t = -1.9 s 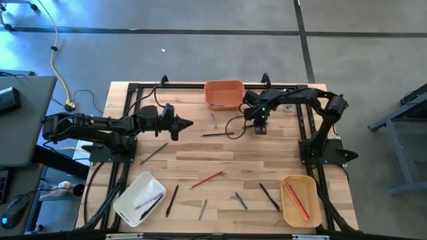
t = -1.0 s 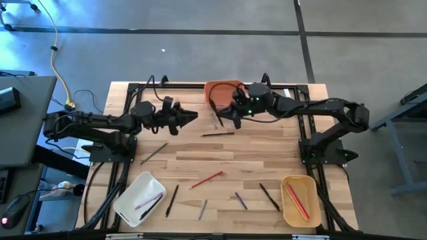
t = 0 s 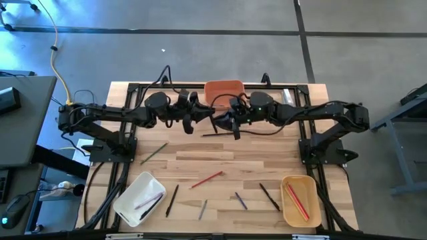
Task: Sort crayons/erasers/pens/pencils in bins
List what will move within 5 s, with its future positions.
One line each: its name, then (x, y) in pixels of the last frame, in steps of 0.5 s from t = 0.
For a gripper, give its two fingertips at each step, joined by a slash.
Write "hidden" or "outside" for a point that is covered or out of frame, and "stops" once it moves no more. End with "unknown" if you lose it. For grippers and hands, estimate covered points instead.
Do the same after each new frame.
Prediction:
black pen: (213, 121) (205, 126) (175, 151) (139, 193) (140, 199) (142, 200) stops
robot's left gripper: (215, 111)/(215, 112) (209, 113)/(209, 113) (186, 139)/(186, 140) (156, 180)/(156, 181) (151, 187)/(151, 188) (148, 188)/(149, 190) (154, 178)/(154, 178) (166, 125)/(166, 125) (162, 113)/(162, 113) (155, 113)/(158, 115) (155, 112)/(160, 114)
robot's right gripper: (212, 120)/(212, 120) (214, 117)/(215, 111) (220, 113)/(220, 112) (221, 109)/(221, 109) stops

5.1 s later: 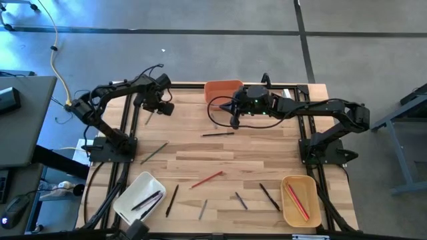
gray crayon: (149, 117) (149, 117) (149, 117) (152, 118) (159, 120) (164, 121) (166, 120) (169, 116) hidden hidden hidden
robot's left gripper: (154, 113)/(160, 114) (153, 119)/(154, 120) (145, 115)/(145, 115) (147, 117)/(147, 117) (156, 119)/(157, 119) (160, 120)/(165, 122) (164, 123)/(165, 123) (167, 119)/(167, 119) (195, 95)/(195, 95) (218, 87)/(218, 87) (223, 91)/(223, 91)
robot's right gripper: (220, 107)/(220, 107) (227, 101)/(227, 101) (231, 100)/(231, 100) (231, 100)/(231, 100) (231, 100)/(231, 100) (231, 100)/(231, 100) (231, 100)/(231, 100) (231, 99)/(231, 99) (238, 88)/(238, 88) (247, 80)/(247, 80) (246, 81)/(246, 81)

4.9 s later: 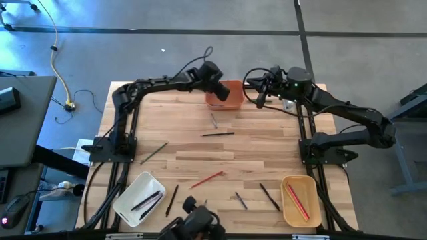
robot's left gripper: (224, 88)/(224, 88) (220, 97)/(220, 97) (219, 91)/(221, 93) (215, 95)/(215, 95) (197, 108)/(197, 108) (185, 109)/(185, 109) (180, 105)/(180, 105) (176, 103)/(176, 103) stops
robot's right gripper: (247, 80)/(247, 80) (245, 83)/(245, 83) (247, 80)/(247, 80) (247, 89)/(247, 89) (235, 105)/(235, 105) (224, 120)/(224, 120) (213, 125)/(215, 124) (214, 125)/(217, 123) (215, 126)/(216, 126) (214, 126)/(215, 125) (215, 106)/(215, 106)

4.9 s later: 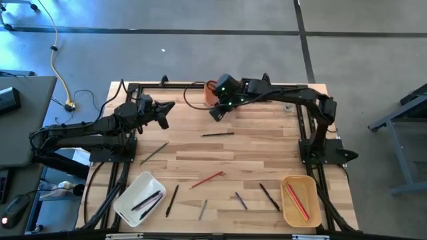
robot's left gripper: (175, 103)/(175, 103) (175, 103)/(175, 103) (174, 103)/(174, 103) (174, 103)/(174, 103) (175, 105)/(175, 105) (177, 108)/(177, 108) (178, 111)/(178, 111) stops
robot's right gripper: (213, 112)/(214, 111) (225, 93)/(225, 93) (229, 98)/(230, 98) (228, 99)/(232, 98) (223, 87)/(223, 87) (237, 114)/(237, 114) (235, 139)/(235, 137) (225, 136)/(225, 132) (226, 135)/(226, 133) (229, 137)/(229, 135) (229, 136)/(229, 135)

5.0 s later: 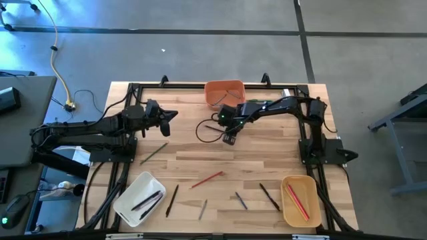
black pencil: (220, 131) (225, 127) (253, 149) (292, 193) (293, 196) (293, 200) stops
robot's left gripper: (178, 112)/(178, 112) (178, 112)/(178, 112) (179, 114)/(179, 114) (179, 115)/(179, 115) (179, 115)/(179, 115) (179, 115)/(179, 115) (179, 118)/(179, 118) (179, 121)/(179, 121) (178, 119)/(178, 119) stops
robot's right gripper: (229, 136)/(229, 135) (233, 134)/(233, 134) (260, 158)/(260, 157) (295, 193)/(295, 193) (311, 208)/(311, 208) (303, 208)/(304, 207) (300, 219)/(305, 214) (279, 170)/(279, 170) (247, 138)/(247, 138) (250, 115)/(250, 115) (254, 142)/(254, 142)

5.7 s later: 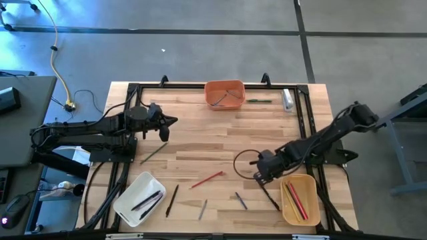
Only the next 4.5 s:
black pen: (270, 197) (270, 197) (270, 197) (269, 197) (256, 182) (223, 144) (212, 130) (209, 127) (209, 125) (190, 137)
robot's left gripper: (178, 119)/(178, 119) (178, 120)/(178, 120) (178, 121)/(178, 121) (178, 121)/(178, 122) (179, 126)/(179, 126) (184, 125)/(184, 126) (197, 124)/(197, 129) (211, 126)/(210, 131) (214, 127)/(214, 127) (195, 139)/(195, 139)
robot's right gripper: (265, 180)/(267, 178) (262, 187)/(267, 184) (259, 186)/(263, 183) (262, 186)/(263, 185) (251, 177)/(251, 177) (221, 131)/(221, 131) (211, 114)/(211, 113) (211, 112)/(212, 112) (211, 113)/(212, 111) (223, 103)/(226, 97)

